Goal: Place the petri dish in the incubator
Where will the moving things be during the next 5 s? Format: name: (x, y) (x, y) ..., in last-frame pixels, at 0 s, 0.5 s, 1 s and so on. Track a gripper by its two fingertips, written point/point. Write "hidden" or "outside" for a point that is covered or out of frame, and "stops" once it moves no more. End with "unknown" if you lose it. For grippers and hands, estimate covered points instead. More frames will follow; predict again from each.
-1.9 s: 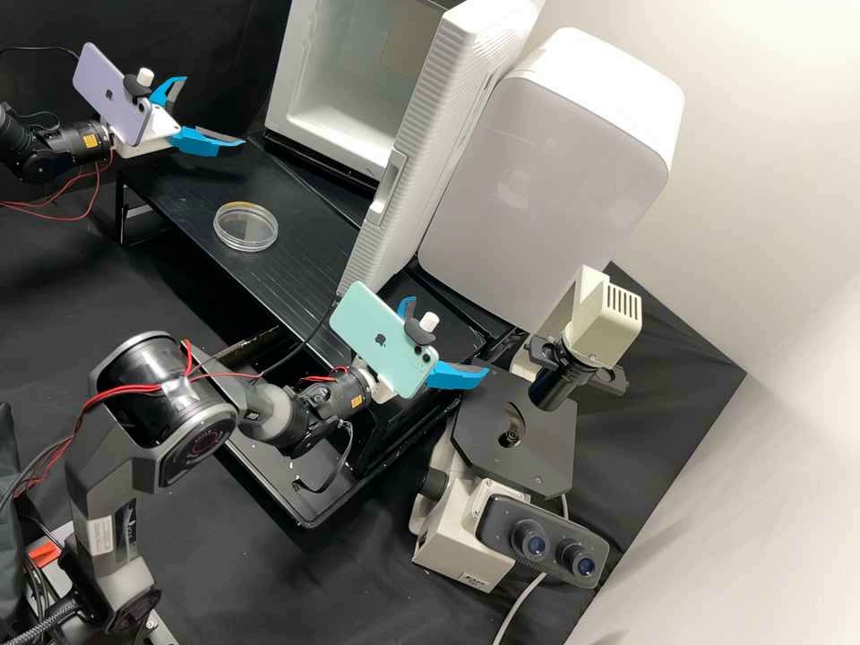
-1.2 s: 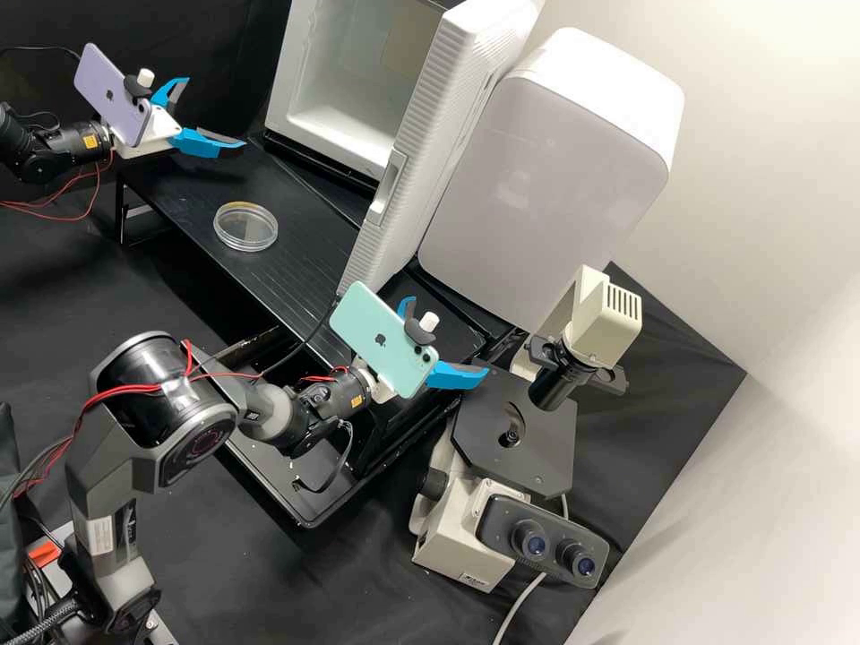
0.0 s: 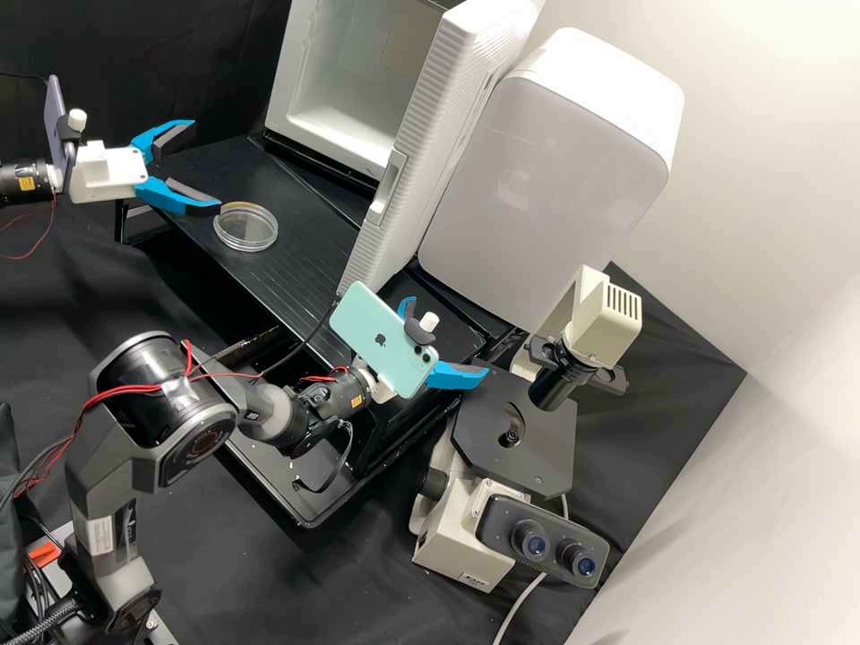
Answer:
robot's left gripper: (209, 203)/(180, 130) (212, 225)/(185, 148) (230, 244)/(202, 168) (231, 255)/(205, 180) (242, 251)/(213, 185) (244, 247)/(215, 191) (245, 249)/(217, 195) (247, 257)/(220, 203) (247, 256)/(220, 203) (250, 262)/(223, 201) (253, 248)/(240, 221)

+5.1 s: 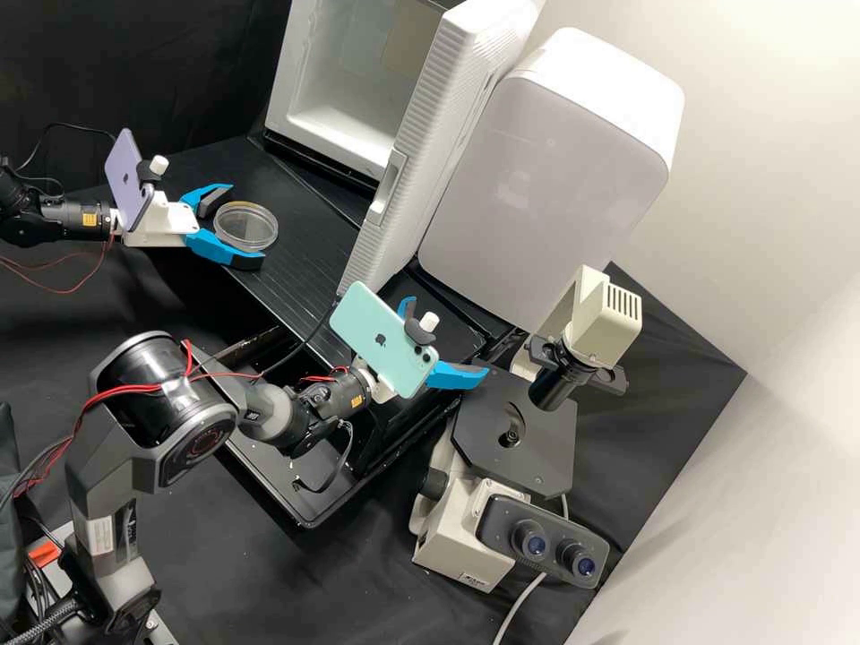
clear petri dish: (246, 226) (246, 226) (246, 226) (246, 226) (246, 226) (246, 226) (247, 227) (250, 230) (250, 230) (250, 216) (255, 177)
robot's left gripper: (254, 248)/(241, 221) (254, 248)/(241, 221) (254, 248)/(241, 221) (254, 247)/(241, 220) (254, 247)/(241, 220) (253, 247)/(239, 220) (253, 248)/(240, 220) (254, 248)/(240, 220) (254, 247)/(240, 220) (253, 234)/(240, 203) (258, 194)/(243, 164)

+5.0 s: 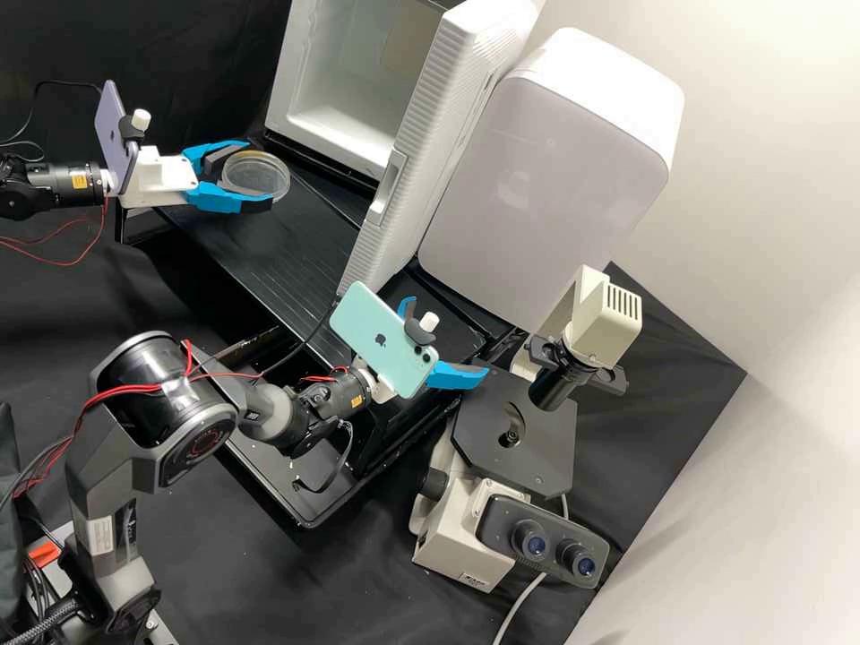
clear petri dish: (255, 177) (277, 166) (312, 150) (339, 142) (355, 138) (361, 148) (364, 144) (368, 125) (369, 115) (368, 121) (367, 125)
robot's left gripper: (258, 194)/(243, 164) (274, 188)/(259, 159) (319, 165)/(297, 137) (348, 156)/(322, 130) (365, 152)/(336, 127) (374, 166)/(344, 142) (382, 162)/(351, 141) (394, 137)/(361, 119) (383, 133)/(350, 116) (376, 138)/(343, 120) (391, 158)/(316, 114)

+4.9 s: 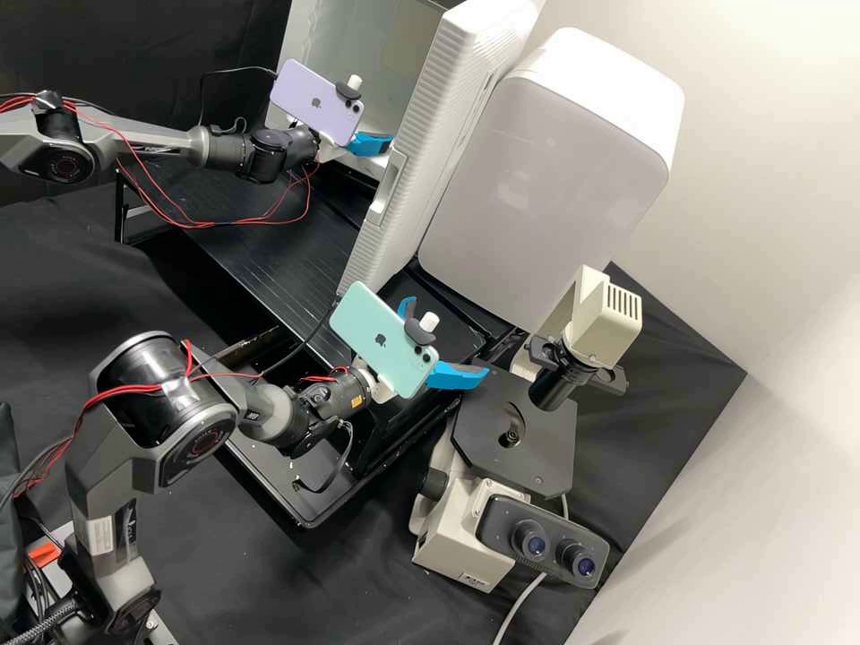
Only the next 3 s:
robot's left gripper: (391, 158)/(316, 114) (391, 160)/(317, 114) (390, 160)/(317, 114) (386, 163)/(315, 111) (378, 167)/(309, 109) (382, 196)/(322, 134) (356, 220)/(310, 147)

